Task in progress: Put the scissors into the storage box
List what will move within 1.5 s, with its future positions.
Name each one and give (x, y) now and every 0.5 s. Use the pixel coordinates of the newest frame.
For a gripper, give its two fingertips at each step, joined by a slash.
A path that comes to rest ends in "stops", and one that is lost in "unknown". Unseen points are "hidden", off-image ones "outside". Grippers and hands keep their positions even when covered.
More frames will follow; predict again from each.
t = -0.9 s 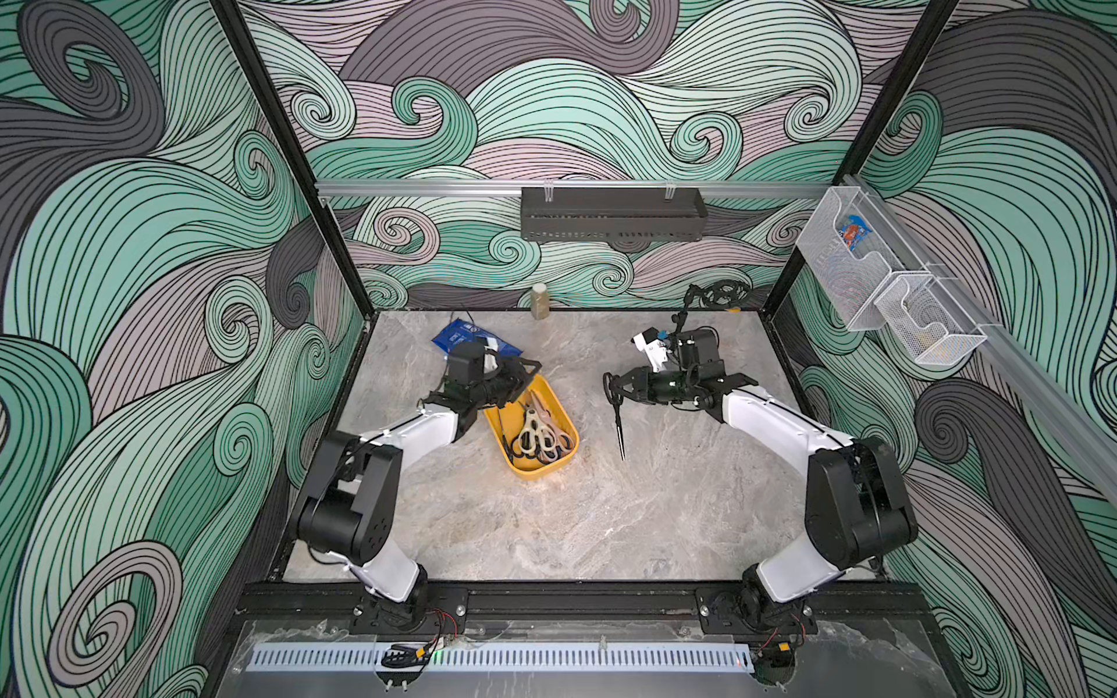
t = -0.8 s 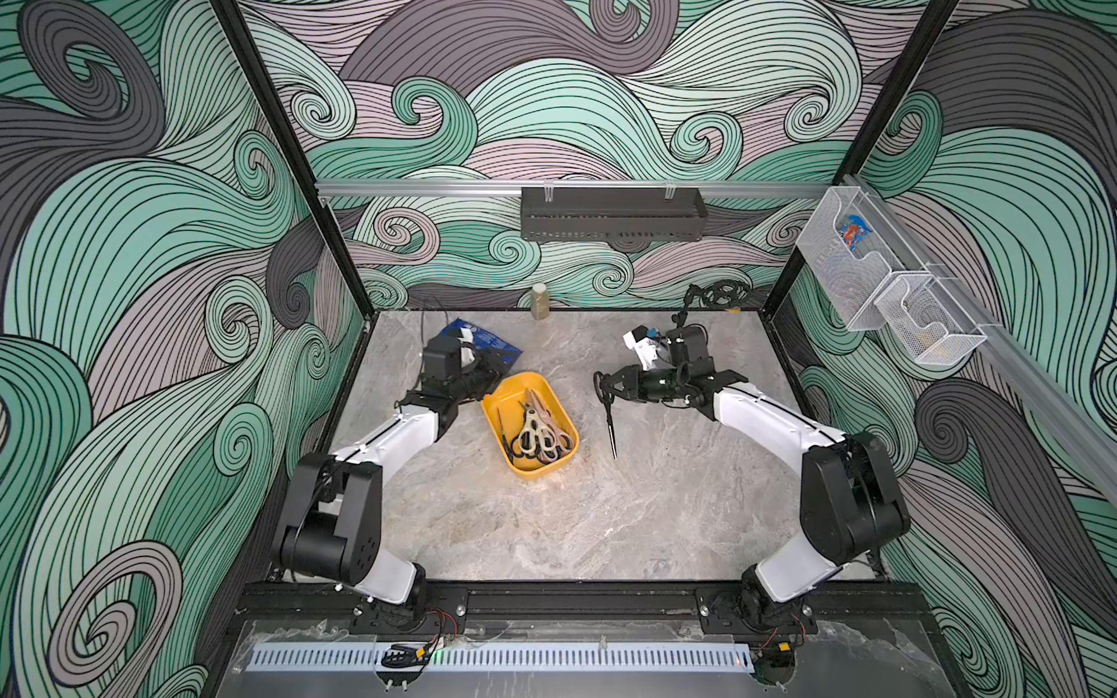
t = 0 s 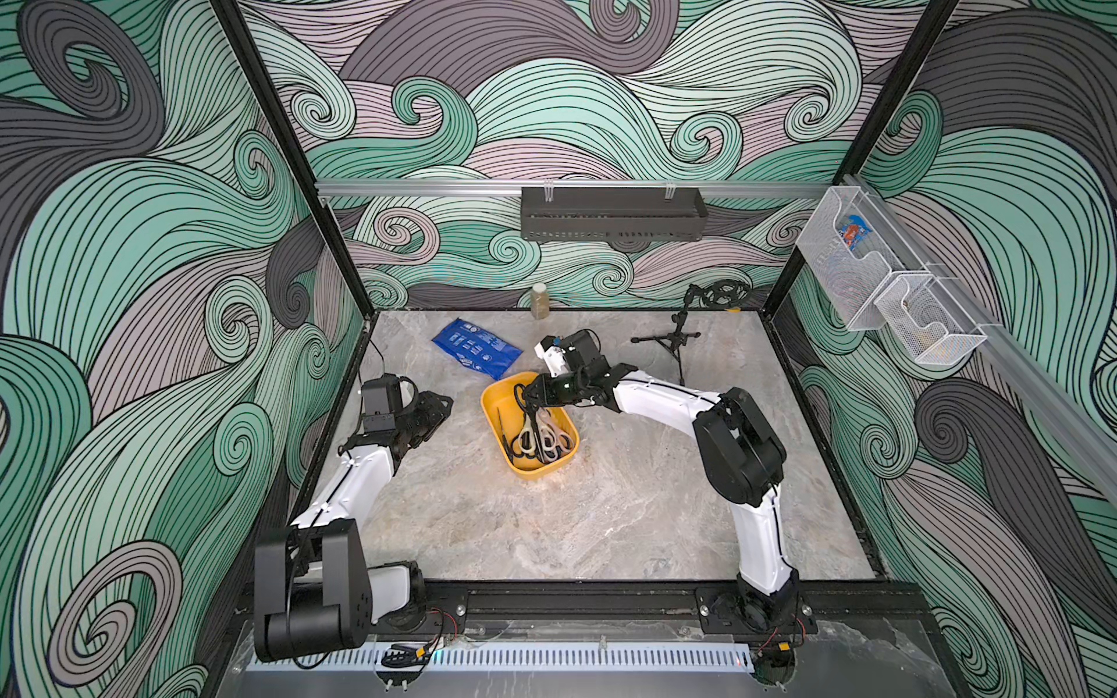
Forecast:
robot's left gripper: (441, 413)/(451, 401) (432, 416)/(443, 404) (417, 413)/(430, 402) (413, 407)/(426, 400)
robot's right gripper: (524, 396)/(530, 396) (520, 402)/(532, 402) (545, 371)/(561, 369) (696, 405)/(716, 407)

